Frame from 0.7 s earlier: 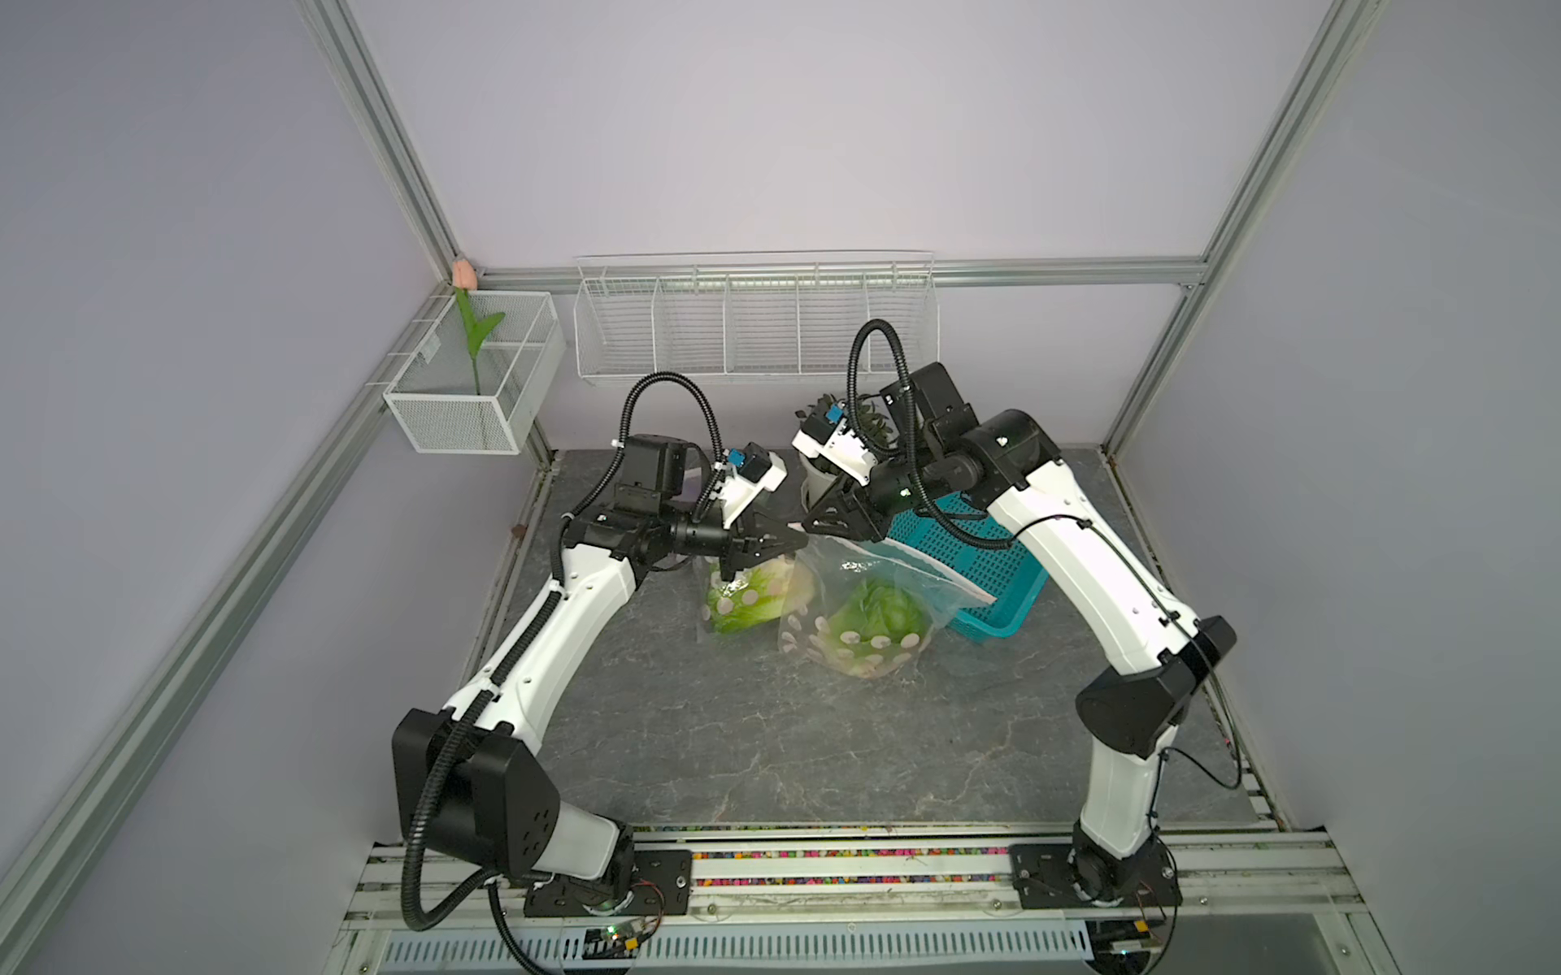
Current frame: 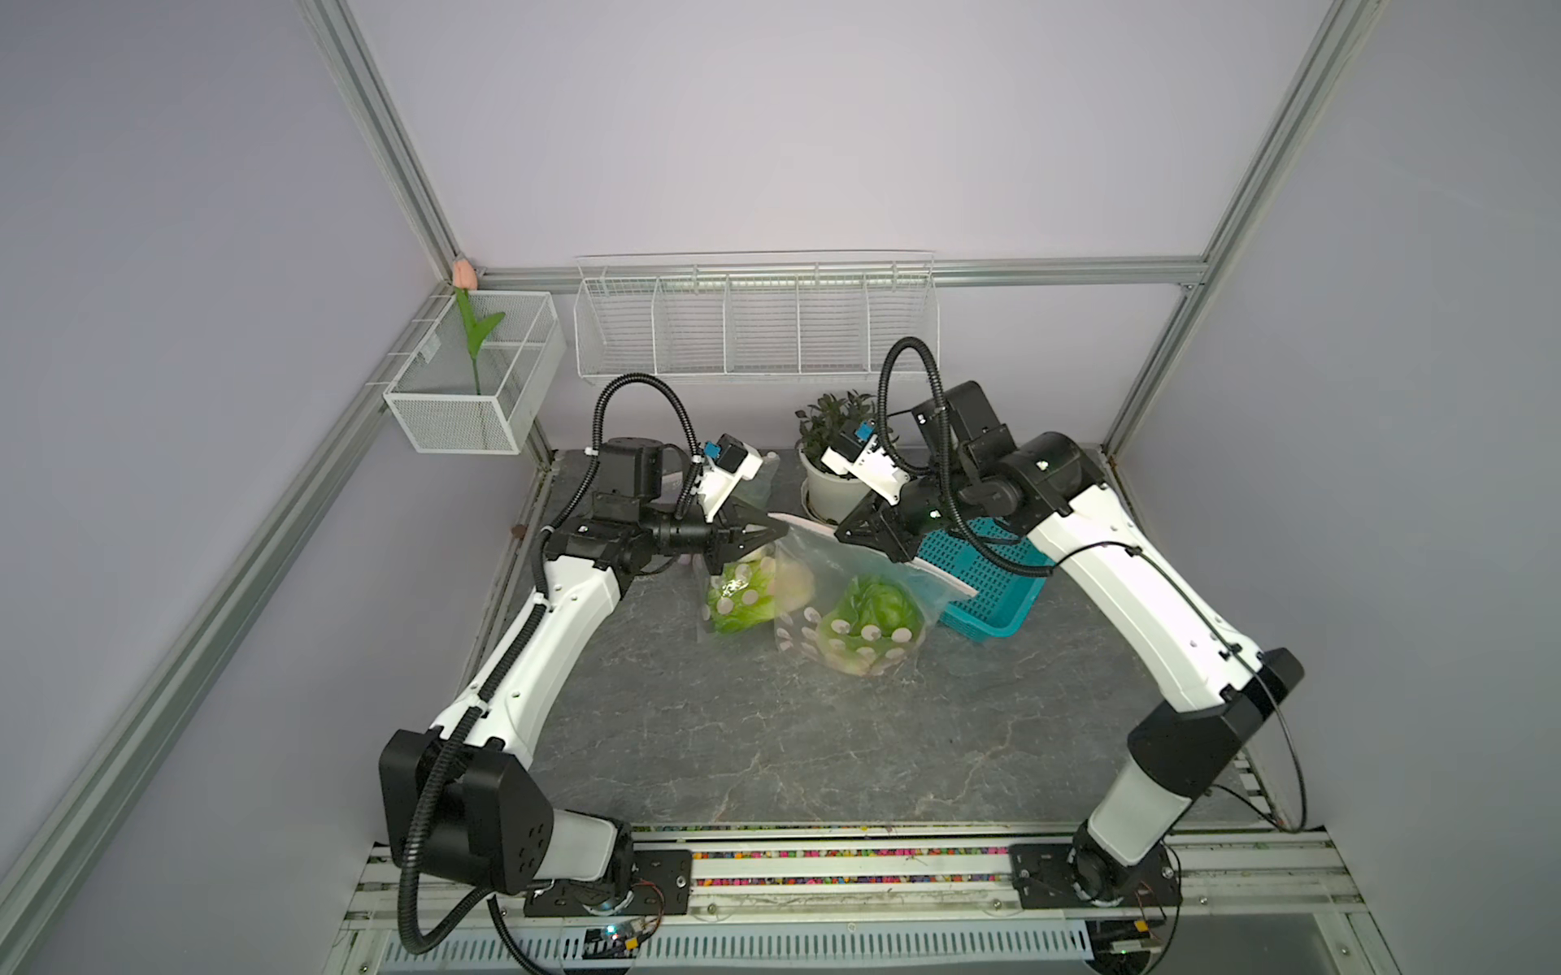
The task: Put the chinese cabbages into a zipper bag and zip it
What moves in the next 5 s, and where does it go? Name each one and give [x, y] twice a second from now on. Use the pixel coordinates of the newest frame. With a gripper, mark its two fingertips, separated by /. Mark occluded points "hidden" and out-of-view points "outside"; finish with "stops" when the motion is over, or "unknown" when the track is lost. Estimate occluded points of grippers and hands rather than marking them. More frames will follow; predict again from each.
clear dotted zipper bag: [861, 595] [846, 590] [833, 582] [812, 568] [829, 587] [831, 582] [844, 580] stops
chinese cabbage: [868, 624] [858, 619] [848, 617] [827, 617] [837, 629] stops
teal plastic basket: [971, 546] [971, 546] [974, 543] [983, 534] [980, 534] [972, 536] [1000, 537] stops
robot's left gripper: [784, 527]/[785, 528] [755, 524]/[756, 525] [740, 501]/[741, 501] [712, 500]/[723, 500] [657, 517]/[690, 517] [604, 558]/[651, 551] [553, 612]/[602, 594] [576, 597]/[636, 581] stops
robot's right gripper: [840, 536]/[843, 532] [919, 550]/[922, 547] [905, 548]/[930, 527] [797, 566]/[827, 548] [801, 573]/[829, 560] [963, 542]/[1010, 539] [1039, 586]/[1096, 596] [1028, 588]/[1083, 594] stops

